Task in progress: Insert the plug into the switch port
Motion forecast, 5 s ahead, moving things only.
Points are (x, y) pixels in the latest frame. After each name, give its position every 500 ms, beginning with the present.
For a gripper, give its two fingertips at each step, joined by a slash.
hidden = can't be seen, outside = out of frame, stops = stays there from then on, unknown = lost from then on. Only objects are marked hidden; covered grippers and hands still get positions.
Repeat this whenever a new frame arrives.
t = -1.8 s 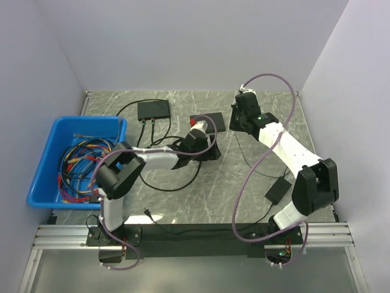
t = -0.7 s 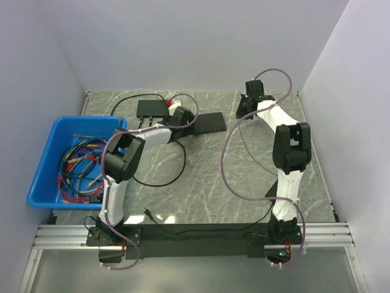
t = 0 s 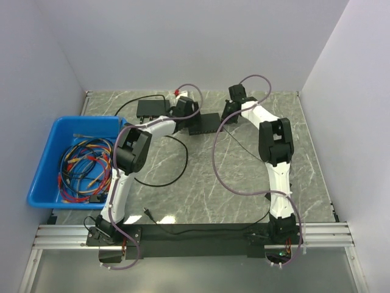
black network switch: (204, 124) (210, 140) (210, 165) (189, 171) stops
black barrel plug on thin cord: (222, 125) (227, 135) (211, 146) (200, 153) (222, 157) (225, 172) (219, 178) (215, 179) (214, 176) (214, 175) (211, 174)
robot's left gripper: (188, 123)/(201, 120) (193, 142)/(208, 140) (196, 180)/(212, 178) (170, 181)/(186, 176) (166, 176)/(183, 172) (160, 155)/(177, 154) (174, 159)/(186, 161) (184, 144)/(195, 147) (188, 143)/(199, 145) (190, 147)/(200, 149) (190, 148)/(200, 151)
robot's right gripper: (221, 123)/(221, 123) (225, 133)/(225, 133) (203, 145)/(203, 145) (200, 151)/(200, 151) (225, 145)/(225, 145) (224, 170)/(224, 170) (215, 176)/(215, 176) (215, 178)/(215, 178) (212, 170)/(212, 170) (213, 174)/(213, 174) (210, 173)/(210, 173)

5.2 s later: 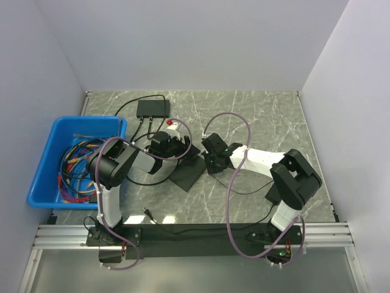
black barrel plug on thin cord: (210, 173) (210, 172) (209, 173) (207, 175) (209, 176) (212, 164) (209, 154) (203, 158) (200, 164) (208, 159) (215, 181)
robot's left gripper: (190, 148)/(200, 151) (191, 149)/(200, 152) (191, 149)/(200, 153) (193, 149)/(202, 154) (191, 148)/(200, 152) (172, 140)/(185, 139) (163, 180)/(176, 177) (169, 182)/(182, 179) (162, 171)/(175, 167) (155, 164)/(169, 160) (175, 143)/(187, 143)
robot's right gripper: (210, 173)/(210, 173) (210, 171)/(210, 171) (209, 171)/(209, 171) (207, 173)/(207, 173) (209, 173)/(209, 173) (220, 159)/(220, 159) (208, 152)/(208, 152) (202, 156)/(202, 156) (199, 163)/(199, 163) (209, 156)/(209, 156) (213, 180)/(213, 180)

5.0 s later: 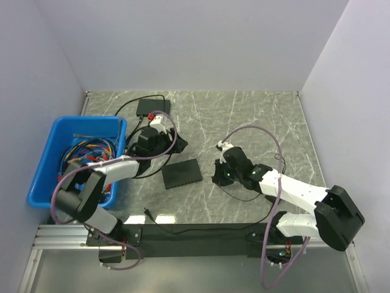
black barrel plug on thin cord: (215, 183) (206, 189) (202, 187) (202, 186) (203, 185) (202, 183) stops
robot's left gripper: (175, 143)/(187, 143) (189, 145)/(198, 147) (190, 148)/(198, 150) (190, 149)/(198, 151) (190, 151)/(198, 152) (190, 152)/(197, 154) stops
robot's right gripper: (213, 180)/(213, 180) (205, 188)/(205, 188) (201, 187)/(201, 187) (201, 186)/(201, 186) (203, 185)/(203, 185) (201, 183)/(201, 183) (202, 181)/(202, 181) (203, 181)/(203, 181) (203, 180)/(203, 180) (201, 177)/(201, 177) (205, 180)/(205, 180)

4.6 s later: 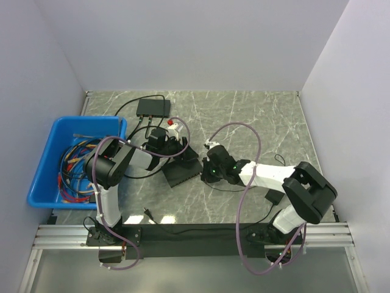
black network switch: (182, 170) (183, 170) (183, 170) (183, 170) (184, 169) (184, 169) (186, 169) (189, 167) (190, 165) (191, 163) (192, 161)
black barrel plug on thin cord: (202, 179) (203, 181) (204, 182) (205, 180) (205, 178) (205, 176) (207, 175) (210, 173) (211, 171) (211, 170) (211, 167)
robot's left gripper: (192, 154)/(198, 156) (192, 154)/(198, 156) (192, 154)/(198, 156) (192, 153)/(199, 156) (193, 153)/(200, 156) (195, 152)/(201, 156) (197, 152)/(203, 157) (198, 151)/(204, 156) (201, 150)/(205, 155) (202, 149)/(207, 154) (203, 147)/(207, 152)
robot's right gripper: (202, 178)/(202, 178) (205, 181)/(205, 181) (204, 180)/(204, 180) (204, 178)/(204, 178) (203, 177)/(203, 177) (205, 175)/(205, 175) (209, 173)/(209, 173) (210, 171)/(210, 171) (212, 169)/(212, 169) (212, 169)/(212, 169) (213, 166)/(213, 166)

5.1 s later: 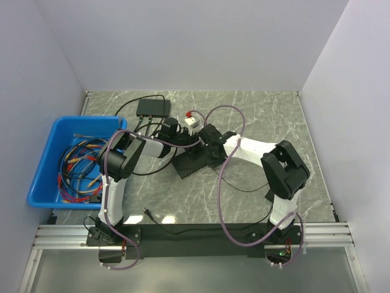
black barrel plug on thin cord: (211, 167) (212, 162) (212, 160) (212, 165) (213, 174) (212, 177) stops
robot's left gripper: (203, 147)/(207, 152) (203, 143)/(207, 148) (204, 142)/(208, 147) (203, 141)/(207, 146) (209, 153)/(211, 157) (203, 155)/(206, 158) (184, 133)/(193, 134) (156, 143)/(167, 143) (120, 160)/(132, 154) (118, 160)/(135, 155) (115, 148)/(130, 143)
robot's right gripper: (213, 165)/(213, 165) (212, 160)/(212, 160) (212, 159)/(212, 159) (210, 156)/(215, 155) (209, 133)/(217, 132) (221, 144)/(229, 143) (220, 153)/(229, 152) (214, 165)/(222, 163) (212, 174)/(219, 171) stops

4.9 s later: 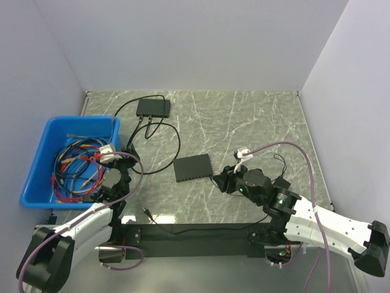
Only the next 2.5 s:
robot's left gripper: (115, 149)/(130, 143) (117, 146)/(132, 142) (116, 140)/(137, 138) (118, 146)/(138, 143) stops

